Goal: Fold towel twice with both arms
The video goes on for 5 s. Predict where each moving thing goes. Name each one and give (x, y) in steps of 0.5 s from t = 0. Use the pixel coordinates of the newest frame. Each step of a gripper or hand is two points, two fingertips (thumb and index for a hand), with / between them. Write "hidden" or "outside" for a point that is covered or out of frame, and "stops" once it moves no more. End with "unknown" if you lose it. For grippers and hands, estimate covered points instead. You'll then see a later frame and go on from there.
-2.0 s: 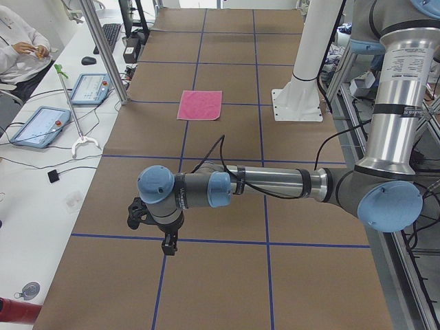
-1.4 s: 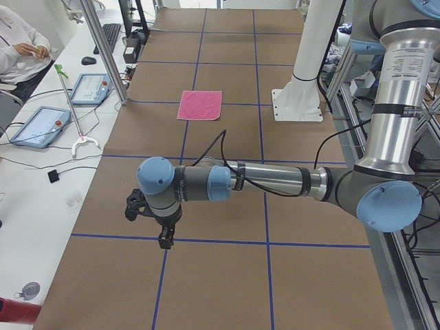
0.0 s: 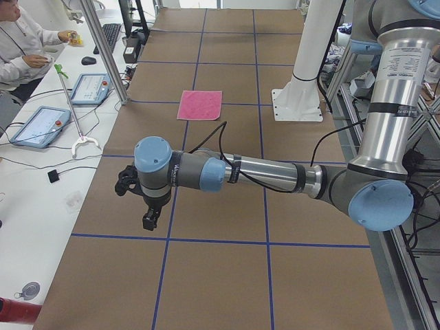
hand on the left: (45, 58)/(50, 61) (47, 63)/(51, 66) (27, 73)/(31, 81) (20, 73)/(24, 81) (18, 72)/(22, 78) (15, 71)/(19, 76) (16, 76)/(20, 80) (18, 77)/(21, 82) (20, 78)/(21, 83) (22, 78)/(22, 84) (18, 76)/(18, 83)
hand on the right: (71, 39)/(78, 35) (75, 37)/(82, 34) (52, 35)/(57, 39) outside outside outside outside outside outside outside outside
robot's left gripper: (154, 227)/(165, 202) (149, 204)/(162, 184) (149, 181)/(161, 162) (163, 157)/(169, 138) (182, 132)/(182, 115) (202, 122)/(200, 107) (216, 118)/(211, 104) (217, 117)/(212, 105) (217, 117)/(214, 109) (218, 118)/(215, 110) (219, 120)/(216, 112)
robot's right gripper: (216, 3)/outside (212, 8)/(210, 1) (206, 16)/(206, 11) (202, 29)/(204, 25) (199, 43)/(203, 39) (203, 54)/(209, 51) (210, 64)/(216, 61) stops

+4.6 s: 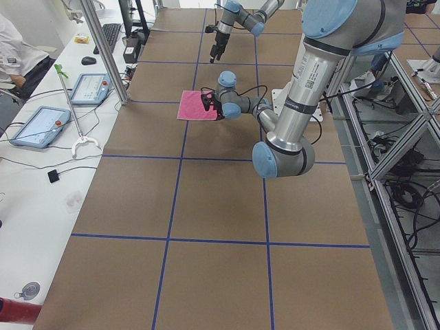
hand on the left: (23, 78)/(22, 85) (17, 76)/(17, 82) (11, 69)/(13, 75) (6, 55)/(9, 57) (5, 46)/(9, 47) (11, 43)/(15, 45) (16, 41)/(22, 43) (18, 40)/(24, 43) (15, 39)/(18, 40) (10, 37)/(8, 36) (9, 38)/(6, 35)
hand on the right: outside outside outside outside (14, 38)/(10, 42) (19, 36)/(15, 40) (24, 34)/(19, 38) stops
robot's right gripper: (212, 66)/(218, 63) (212, 66)/(218, 63) (212, 66)/(218, 63) (212, 66)/(218, 63) (212, 66)/(218, 63) (212, 66)/(218, 63) (214, 70)/(220, 67) (216, 82)/(222, 78) (216, 89)/(221, 86) (218, 92)/(222, 89) (218, 93)/(222, 90)

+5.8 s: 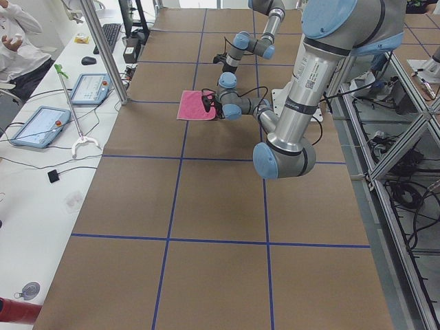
hand on the left: (8, 39)/(5, 36) (8, 39)/(5, 36) (9, 40)/(5, 37) (9, 40)/(5, 37) (9, 40)/(5, 37) (9, 40)/(5, 37) (9, 40)/(5, 37) (9, 40)/(5, 37) (9, 40)/(6, 37) (14, 41)/(17, 38) (16, 44)/(23, 42)
hand on the right: (17, 38)/(15, 42) (18, 38)/(15, 42) (18, 38)/(15, 43) (18, 38)/(15, 43) (18, 38)/(15, 43) (18, 38)/(15, 43) (18, 38)/(15, 43) (18, 38)/(15, 43) (18, 37)/(15, 42) (22, 31)/(18, 32) (28, 31)/(25, 30)
robot's left gripper: (217, 116)/(217, 116) (217, 116)/(217, 116) (217, 116)/(217, 116) (217, 116)/(217, 116) (217, 115)/(217, 115) (219, 110)/(219, 110) (219, 107)/(219, 107) (211, 107)/(211, 107) (205, 101)/(205, 101) (198, 100)/(198, 100) (195, 104)/(195, 104)
robot's right gripper: (219, 94)/(222, 91) (219, 95)/(222, 92) (219, 95)/(221, 94) (220, 95)/(221, 94) (220, 93)/(220, 93) (221, 87)/(221, 87) (221, 81)/(221, 81) (216, 80)/(216, 80) (212, 77)/(212, 77) (205, 76)/(205, 76) (200, 78)/(200, 78)

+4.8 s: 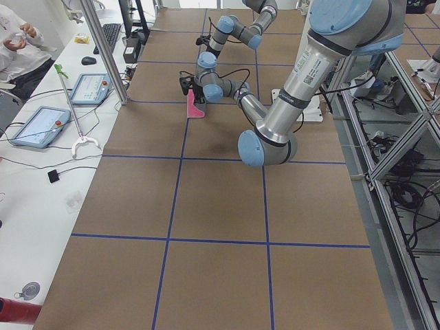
hand on the left: (16, 41)/(23, 39) (16, 46)/(23, 45) (16, 51)/(23, 52) (16, 56)/(24, 59) (15, 59)/(22, 63) (5, 59)/(10, 61) (7, 65)/(12, 68) (13, 72)/(16, 78) (15, 70)/(20, 75) (16, 63)/(23, 67) (17, 56)/(25, 58)
hand on the right: (24, 28)/(20, 27) (32, 33)/(31, 34) (41, 38)/(43, 41) (51, 43)/(56, 47) (63, 45)/(70, 48) (63, 45)/(71, 42) outside outside outside outside (19, 42)/(13, 43)
robot's left gripper: (196, 102)/(196, 102) (194, 106)/(194, 106) (193, 107)/(193, 107) (192, 108)/(192, 108) (190, 110)/(190, 109) (186, 114)/(183, 107) (185, 112)/(182, 102) (191, 115)/(188, 101) (197, 119)/(194, 106) (198, 119)/(195, 109) (197, 117)/(195, 110)
robot's right gripper: (202, 77)/(202, 77) (198, 79)/(198, 79) (196, 80)/(196, 80) (194, 83)/(194, 83) (192, 83)/(192, 82) (184, 81)/(189, 79) (180, 78)/(188, 73) (180, 73)/(185, 66) (181, 62)/(183, 55) stops

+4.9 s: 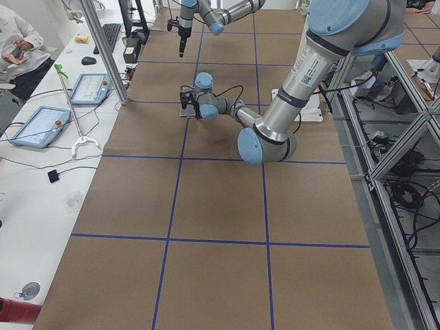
hand on the left: (17, 57)/(25, 60) (17, 51)/(24, 52) (16, 46)/(23, 44) (16, 43)/(24, 41) stops

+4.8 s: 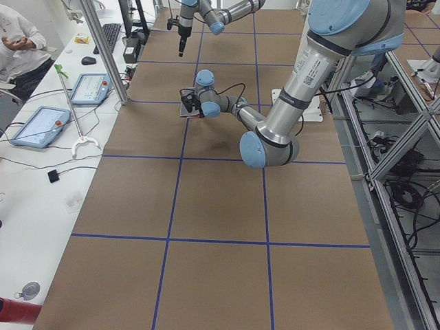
hand on the left: (16, 43)/(26, 41) (16, 44)/(26, 42) (16, 45)/(26, 43) outside outside outside (6, 74)/(10, 80) (13, 75)/(18, 81) (20, 75)/(25, 83) (29, 63)/(34, 69) (43, 48)/(48, 53)
hand on the right: (19, 41)/(12, 44) (20, 42)/(12, 45) (19, 43)/(13, 47) (13, 56)/(15, 62) (10, 64)/(16, 70) (10, 67)/(17, 72) (10, 69)/(18, 73) (16, 64)/(22, 69) (22, 59)/(26, 64) (46, 52)/(51, 54) (70, 40)/(77, 38)

